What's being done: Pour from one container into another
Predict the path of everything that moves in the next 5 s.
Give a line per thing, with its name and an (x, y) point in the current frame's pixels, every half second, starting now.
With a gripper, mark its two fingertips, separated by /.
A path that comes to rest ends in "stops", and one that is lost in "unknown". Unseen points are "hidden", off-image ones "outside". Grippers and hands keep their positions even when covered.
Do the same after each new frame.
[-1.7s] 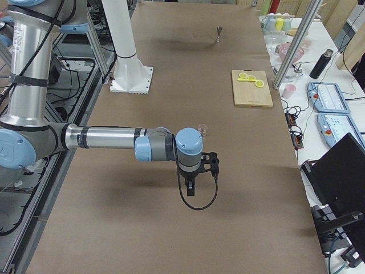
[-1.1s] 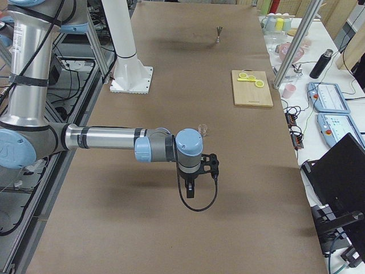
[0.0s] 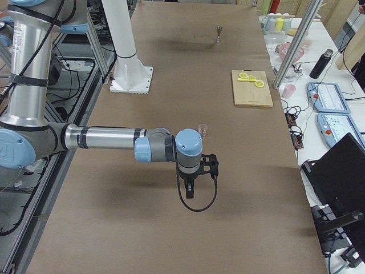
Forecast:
robot's left gripper: outside/(202, 0) outside outside outside outside/(218, 3) (217, 2)/(219, 7) (217, 1)/(219, 6) (215, 8)/(217, 13) (211, 16)/(213, 22) (212, 21)/(213, 27) (214, 25)/(216, 31)
robot's right gripper: (188, 175)/(190, 195) (189, 173)/(191, 193) (189, 173)/(191, 193) (189, 173)/(191, 193) (189, 173)/(191, 193) (191, 170)/(193, 189) (192, 167)/(195, 186) (192, 163)/(195, 182) (192, 154)/(198, 172) (191, 149)/(198, 165) (191, 145)/(199, 160)

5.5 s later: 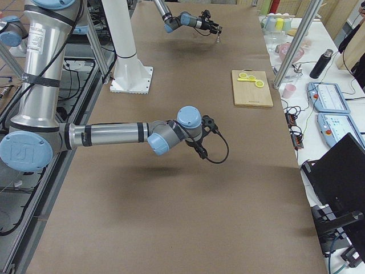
robot's left gripper: (218, 27)/(221, 33) (221, 29)/(224, 35) (222, 28)/(225, 34) (221, 28)/(225, 34) (220, 31)/(223, 36) stops
robot's right gripper: (191, 142)/(202, 156) (192, 137)/(204, 149) (192, 130)/(204, 141) (194, 125)/(204, 136) (196, 121)/(206, 132) (193, 124)/(204, 134) (194, 125)/(205, 133) (194, 126)/(206, 134) (197, 128)/(208, 135) (200, 127)/(211, 134) (201, 127)/(211, 134)

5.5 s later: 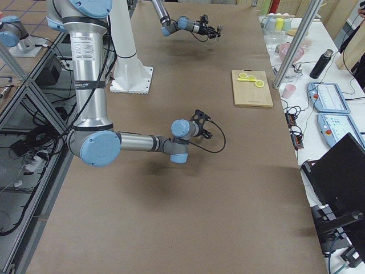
small clear glass cup: (202, 130) (202, 130) (202, 130) (202, 130) hidden hidden hidden hidden (200, 83) (196, 79) (193, 75)
steel jigger: (218, 33) (217, 38) (215, 44) (212, 49) (207, 56) (200, 64) hidden hidden hidden hidden hidden
robot's left gripper: (220, 35)/(220, 36) (218, 39)/(218, 41) (217, 47)/(217, 49) (215, 52)/(214, 53) (207, 62)/(204, 63) (201, 68)/(198, 69) (201, 72)/(198, 73) (200, 74)/(197, 75) stops
robot's right gripper: (201, 127)/(210, 134) (200, 128)/(209, 135) (201, 129)/(208, 134) (201, 129)/(207, 134) (199, 128)/(206, 132) (209, 120)/(216, 125) (211, 101)/(218, 105) (204, 92)/(210, 96) (198, 85)/(205, 89) (194, 78)/(200, 82) (189, 76)/(195, 80)

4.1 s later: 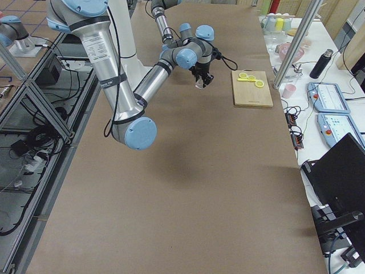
small clear glass cup: (200, 83) (194, 78) (192, 75) (192, 73) (193, 71) stops
robot's right gripper: (198, 83)/(204, 87) (193, 77)/(199, 81) (188, 75)/(194, 79) (190, 73)/(196, 77) (192, 71)/(198, 75) stops

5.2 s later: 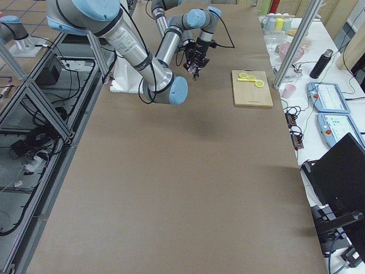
small clear glass cup: (192, 68) (191, 69) (193, 72) (198, 78) (201, 95) (203, 117) (205, 136) (204, 145) (204, 154) (203, 157) (203, 158)
steel jigger: (195, 73) (195, 73) (195, 73) (195, 72) (194, 67) (193, 59) (193, 51) (197, 41) (201, 31) (205, 27) (209, 25)
robot's left gripper: (198, 77)/(195, 78) (198, 77)/(195, 78) (198, 77)/(195, 78) (197, 76)/(194, 77) (198, 73)/(195, 74) (197, 65)/(194, 66) (194, 55)/(191, 55) (193, 41)/(190, 41) (202, 32)/(200, 33) (211, 28)/(210, 30) (214, 26)/(214, 28)
robot's right gripper: (190, 70)/(196, 73) (189, 69)/(195, 73) (189, 71)/(196, 75) (195, 77)/(201, 80) (199, 93)/(206, 97) (203, 114)/(210, 118) (203, 136)/(210, 140) (203, 149)/(210, 154) (202, 152)/(209, 157) (202, 154)/(209, 159) (201, 155)/(208, 160)

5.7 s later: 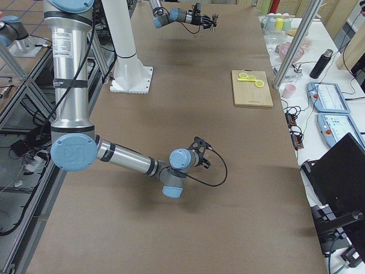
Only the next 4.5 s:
steel jigger: (214, 23) (216, 26) (218, 30) (219, 32) (220, 34) (222, 36) stops
robot's left gripper: (216, 24)/(216, 26) (216, 27)/(216, 28) (218, 30)/(219, 31) (222, 33)/(223, 35) (222, 34)/(223, 35) (223, 37)/(224, 38) (223, 38)/(224, 40) (223, 38)/(224, 40) (222, 37)/(225, 41) (220, 35)/(225, 41)
robot's right gripper: (200, 156)/(207, 161) (196, 155)/(209, 164) (192, 154)/(205, 163) (189, 158)/(203, 169) (190, 162)/(201, 176) (192, 162)/(199, 178) (190, 168)/(193, 186) (187, 173)/(188, 192) (188, 169)/(185, 189) (191, 166)/(187, 185)

